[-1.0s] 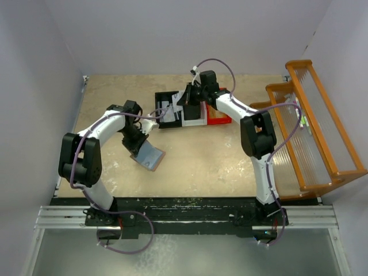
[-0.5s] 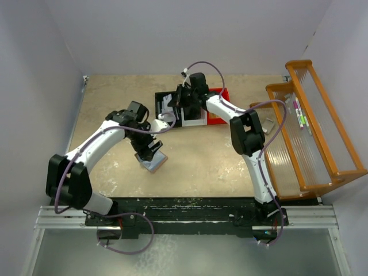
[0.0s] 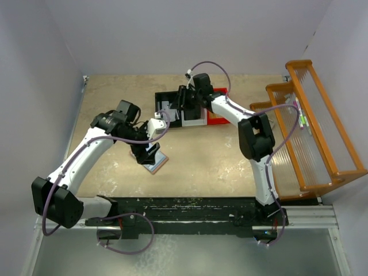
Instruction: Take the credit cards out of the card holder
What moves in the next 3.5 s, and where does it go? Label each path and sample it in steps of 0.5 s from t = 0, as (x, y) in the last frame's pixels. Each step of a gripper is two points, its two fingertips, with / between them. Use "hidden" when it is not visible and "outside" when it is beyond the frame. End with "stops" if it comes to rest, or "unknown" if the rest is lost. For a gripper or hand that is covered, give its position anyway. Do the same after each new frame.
robot's left gripper: (149, 148)/(155, 163) (128, 121)/(145, 132) (126, 129)/(143, 138) (119, 133)/(138, 139) (112, 147)/(132, 151) (107, 148)/(128, 150) stops
robot's right gripper: (171, 107)/(178, 108) (205, 107)/(224, 108) (245, 132)/(266, 137) (263, 139)/(284, 149) (262, 139)/(284, 147) (255, 143)/(277, 148) (251, 143)/(273, 147) (251, 142)/(273, 146)

